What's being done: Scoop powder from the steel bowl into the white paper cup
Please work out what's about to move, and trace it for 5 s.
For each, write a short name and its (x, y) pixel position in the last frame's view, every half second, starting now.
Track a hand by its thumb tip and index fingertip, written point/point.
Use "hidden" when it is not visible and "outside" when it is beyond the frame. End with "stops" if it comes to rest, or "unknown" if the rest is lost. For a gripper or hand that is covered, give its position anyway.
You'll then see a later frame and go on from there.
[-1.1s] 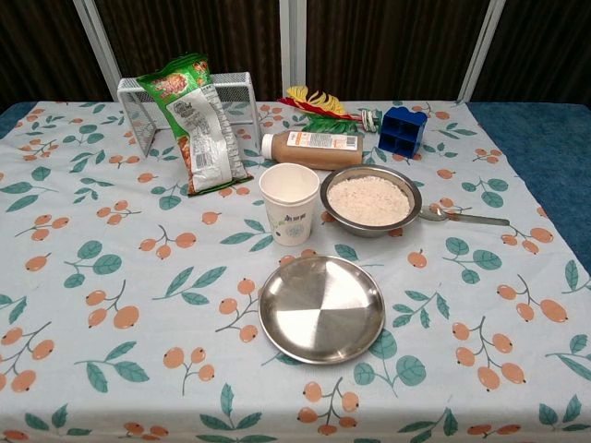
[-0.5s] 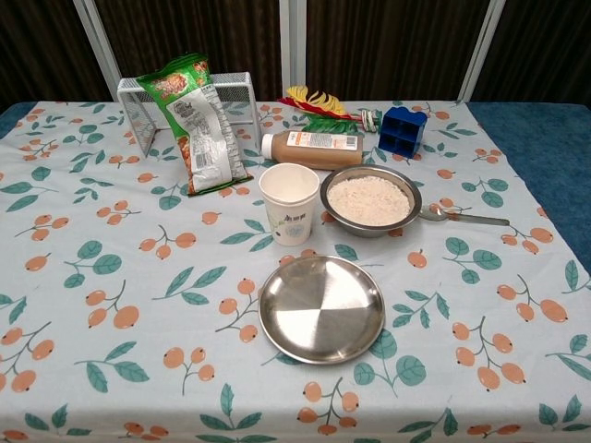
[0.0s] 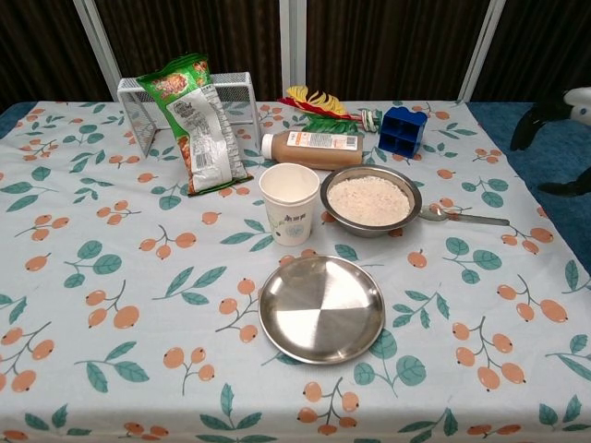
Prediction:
metal spoon: (463, 217) (463, 217) (463, 217) (463, 216) (463, 214) (462, 172) (430, 161) (394, 177) (387, 180) (393, 166) (393, 143)
five-fingered robot hand: (540, 187)/(513, 148) (490, 211)/(476, 189) (476, 224)/(466, 207) (475, 225)/(466, 211) (475, 223)/(466, 211) (479, 176)/(468, 168) (449, 158)/(437, 154) (412, 170)/(400, 169) (404, 177)/(393, 174) (411, 166)/(400, 161) (414, 147)/(401, 139)

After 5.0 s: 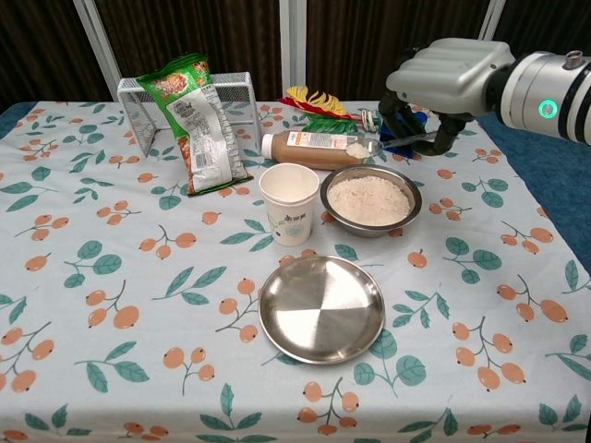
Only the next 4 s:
metal spoon: (393, 143) (329, 150) (304, 150) (295, 144) (294, 143) (310, 153) (330, 184) (324, 271) (333, 304)
five-fingered robot hand: (414, 147)/(401, 139) (352, 148)/(341, 142) (323, 140)/(311, 138) (312, 133)/(299, 131) (312, 133)/(299, 131) (329, 147)/(316, 142) (349, 184)/(336, 176) (342, 268)/(325, 258) (347, 284)/(316, 268)

